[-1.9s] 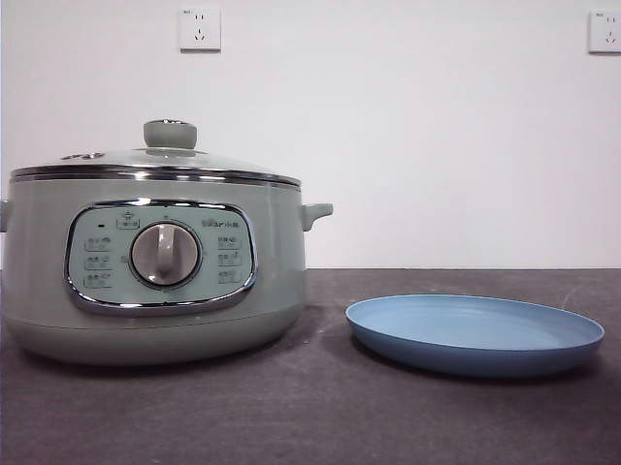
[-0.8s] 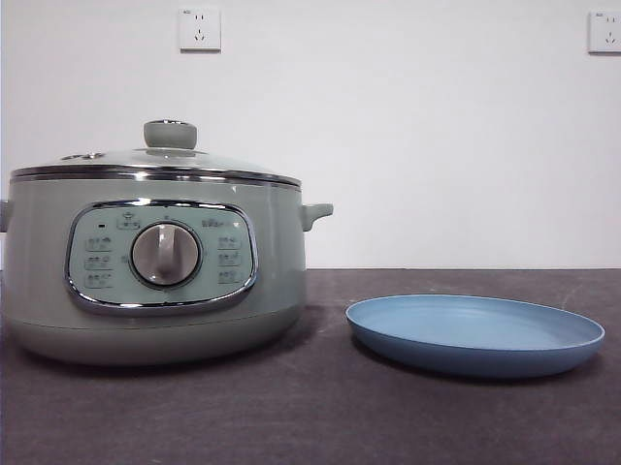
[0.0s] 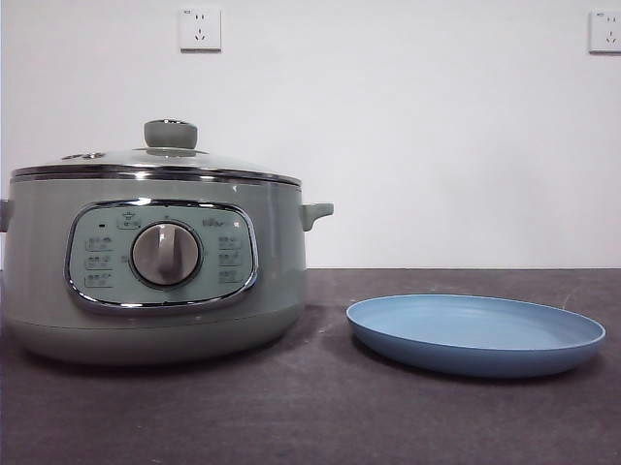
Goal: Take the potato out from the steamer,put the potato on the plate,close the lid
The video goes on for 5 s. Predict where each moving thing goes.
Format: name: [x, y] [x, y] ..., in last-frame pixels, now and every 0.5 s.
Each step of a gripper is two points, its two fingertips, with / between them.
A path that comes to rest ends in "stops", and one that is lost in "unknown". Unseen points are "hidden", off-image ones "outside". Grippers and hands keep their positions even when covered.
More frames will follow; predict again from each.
glass steamer lid: [156, 160] [156, 160] [156, 160] [156, 160] [156, 160] [157, 154] [159, 132] [176, 47] hidden hidden hidden
left gripper: outside outside outside [141, 73]/[207, 48] [142, 136]/[205, 126] [149, 125]/[192, 125] [156, 94]/[197, 100] outside outside outside outside
right gripper: outside outside outside outside outside outside outside outside outside [155, 151]/[246, 173] [135, 219]/[219, 232]

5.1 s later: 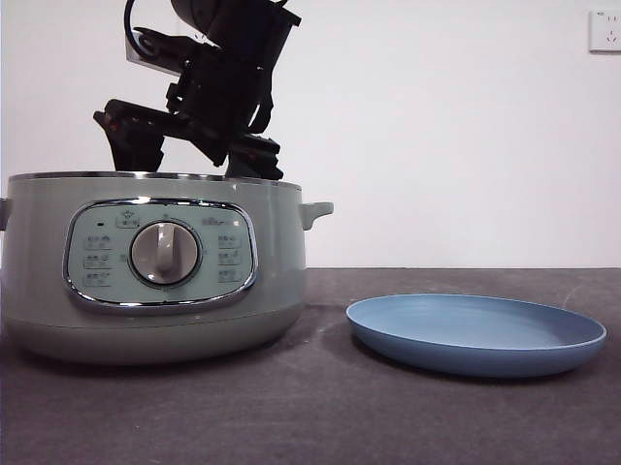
glass steamer lid: hidden hidden hidden hidden hidden hidden hidden [163, 8] [173, 116] [158, 154] [156, 160]
brown potato: hidden [204, 39] hidden [468, 23] [460, 160] [459, 286] [452, 308] [461, 310] stops
left gripper: outside outside outside outside outside outside outside outside [162, 77]/[200, 73] [151, 125]/[190, 124] [149, 132]/[189, 132]
right gripper: [132, 229]/[215, 240] [164, 85]/[229, 89] outside [440, 21]/[496, 16] [429, 159]/[489, 148] [427, 286]/[487, 275] [426, 182]/[490, 193] outside outside outside outside

